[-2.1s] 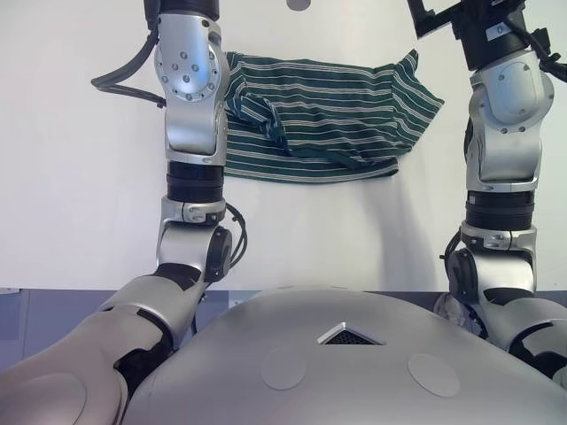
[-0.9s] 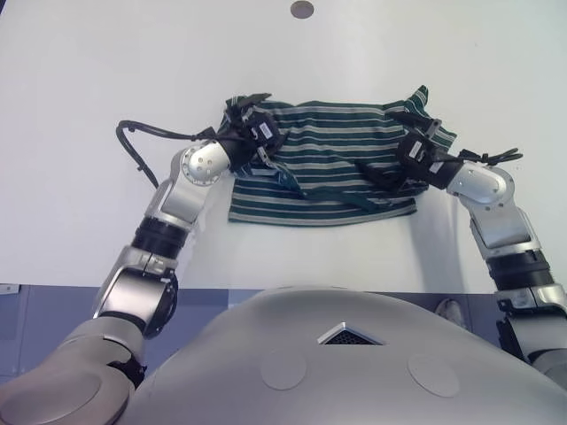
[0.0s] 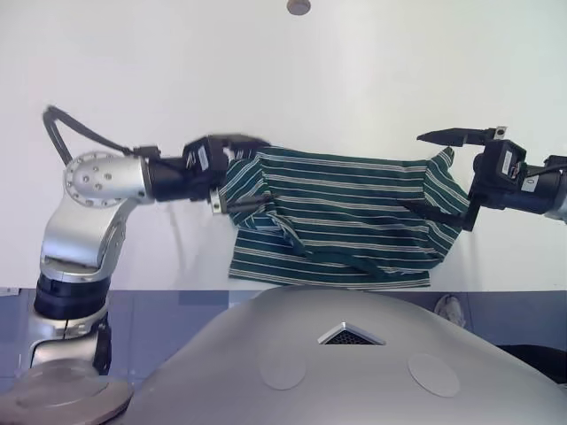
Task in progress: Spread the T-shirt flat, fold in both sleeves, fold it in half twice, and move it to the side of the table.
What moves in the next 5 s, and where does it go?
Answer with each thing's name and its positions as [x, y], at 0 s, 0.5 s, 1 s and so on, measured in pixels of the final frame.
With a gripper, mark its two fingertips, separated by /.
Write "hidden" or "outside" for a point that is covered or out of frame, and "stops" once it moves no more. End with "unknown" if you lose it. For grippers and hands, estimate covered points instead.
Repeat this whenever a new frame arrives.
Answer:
green striped T-shirt: [338, 218] [338, 218] [338, 218] [338, 218] [338, 218] [338, 218] [338, 216] [338, 201] [333, 166] [325, 150] [325, 152]
left gripper: [270, 143]/[276, 197] [282, 213]/[274, 245] [294, 206]/[292, 219] [293, 171]/[293, 177] [289, 151]/[291, 156] [287, 152]/[289, 157] [288, 154]/[290, 159] [287, 119]/[290, 124] [273, 54]/[277, 59] [247, 46]/[254, 49] [223, 74]/[234, 73]
right gripper: [417, 137]/[396, 201] [400, 182]/[392, 245] [399, 178]/[389, 238] [391, 185]/[383, 250] [386, 200]/[383, 259] [388, 217]/[386, 257] [391, 226]/[389, 240] [396, 170]/[394, 178] [388, 57]/[385, 65] [382, 20]/[376, 26] [417, 23]/[403, 29]

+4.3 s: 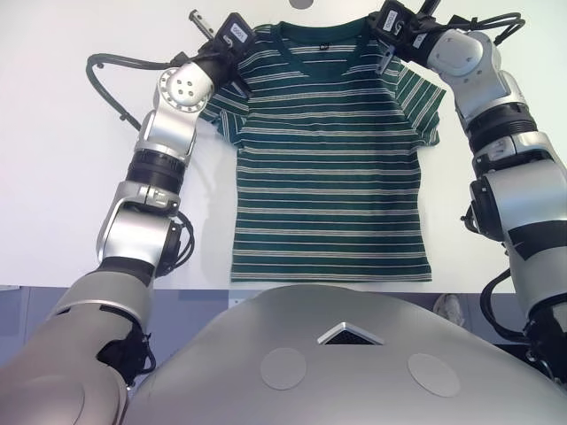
left gripper: [257, 35]/[261, 39] [232, 63]/[242, 63] [208, 91]/[222, 88] [183, 120]/[203, 112] [194, 107]/[205, 104] [189, 91]/[194, 90] [197, 62]/[203, 61] [238, 74]/[245, 73] [263, 81]/[269, 81] outside outside
right gripper: [369, 19]/[365, 25] [403, 22]/[392, 28] [438, 24]/[419, 31] [472, 27]/[446, 35] [456, 28]/[431, 36] [455, 26]/[430, 34] [451, 25]/[424, 33] [445, 27]/[420, 35] [445, 46]/[422, 53] [452, 93]/[432, 97] [439, 93]/[431, 90]

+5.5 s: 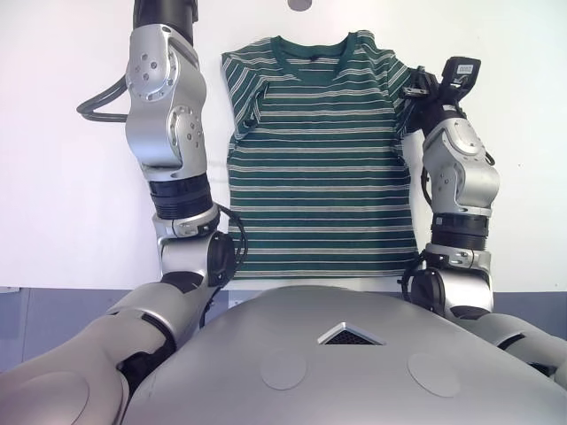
left gripper: outside outside outside outside [221, 236]/[228, 274] [213, 239]/[216, 269] [229, 247]/[227, 275] [253, 246]/[249, 276] [260, 251]/[253, 271] [257, 251]/[253, 262] [241, 228]/[239, 237]
right gripper: [420, 69]/[413, 71] [377, 76]/[371, 80] [376, 53]/[362, 64] [386, 21]/[362, 42] [443, 198]/[431, 223] [446, 256]/[438, 278] [454, 250]/[447, 273] [425, 260]/[423, 282] [405, 257]/[409, 268] [406, 242]/[409, 251] [417, 231]/[417, 239]

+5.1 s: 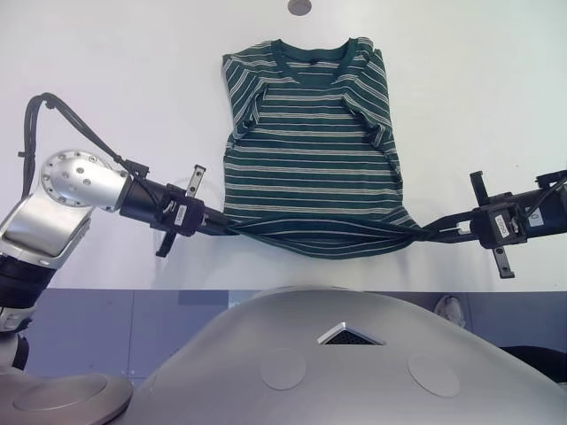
green striped T-shirt: [313, 152] [305, 193] [305, 163] [304, 146] [301, 139] [299, 134] [299, 134] [299, 134] [302, 139] [346, 151] [367, 161]
left gripper: [237, 222]/[235, 231] [225, 298]/[223, 308] [225, 171]/[224, 178] [226, 108]/[225, 114] [229, 90]/[227, 95] [224, 69]/[225, 81] [211, 49]/[216, 73] outside outside outside [377, 103]/[375, 131]
right gripper: [419, 229]/[419, 236] [427, 274]/[428, 283] [421, 157]/[422, 165] [407, 103]/[408, 110] [389, 91]/[389, 97] [382, 74]/[381, 87] [389, 50]/[383, 77] [360, 10]/[345, 42] [267, 107]/[263, 137] [292, 175]/[301, 201] [348, 192]/[361, 229]

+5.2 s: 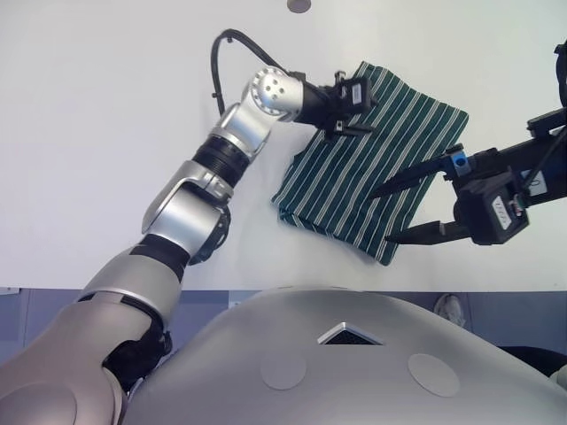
green striped T-shirt: [372, 164] [339, 142] [284, 120] [284, 124] [283, 127] [283, 127] [283, 126] [284, 124] [284, 121] [302, 170] [307, 164]
left gripper: [377, 103]/[375, 131] [328, 121]/[333, 128] [254, 113]/[268, 112] [247, 151]/[257, 176] [250, 200]/[256, 240] [273, 186]/[277, 226] [266, 183]/[266, 214] [269, 184]/[268, 203] [276, 183]/[276, 191] [262, 246]/[261, 254] [270, 179]/[269, 186]
right gripper: [369, 195]/[384, 238] [372, 168]/[382, 212] [376, 146]/[378, 189] [377, 125]/[378, 165] [369, 127]/[369, 164] [362, 134]/[361, 169] [361, 132]/[359, 169] [355, 149]/[356, 173] [348, 171]/[353, 178] [365, 223]/[370, 230] [374, 178]/[376, 186]

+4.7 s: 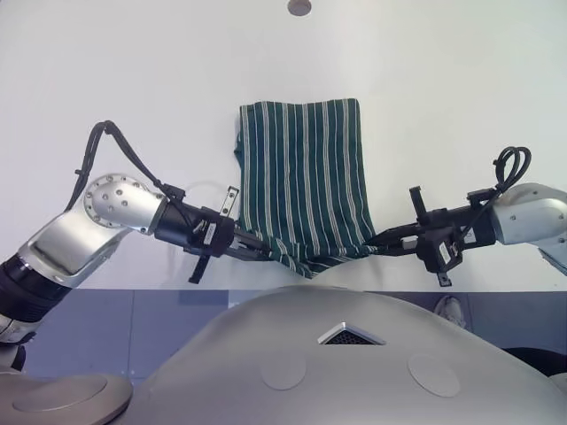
green striped T-shirt: [305, 185] [308, 150] [306, 142] [305, 133] [305, 130] [304, 131] [263, 114] [195, 87] [141, 65] stops
left gripper: [273, 249]/[272, 258] [268, 133]/[267, 139] [261, 91]/[260, 98] [257, 87]/[255, 93] [246, 44]/[256, 61] [288, 64]/[299, 94] outside outside outside [194, 0]/[250, 0] [183, 0]/[242, 0]
right gripper: [365, 243]/[369, 251] [379, 135]/[380, 143] [368, 113]/[369, 121] [358, 93]/[358, 101] [382, 55]/[369, 73] [476, 41]/[442, 46] [532, 34]/[486, 28] [541, 15]/[488, 12] [536, 0]/[478, 0] [482, 0]/[429, 0] [474, 0]/[424, 0]

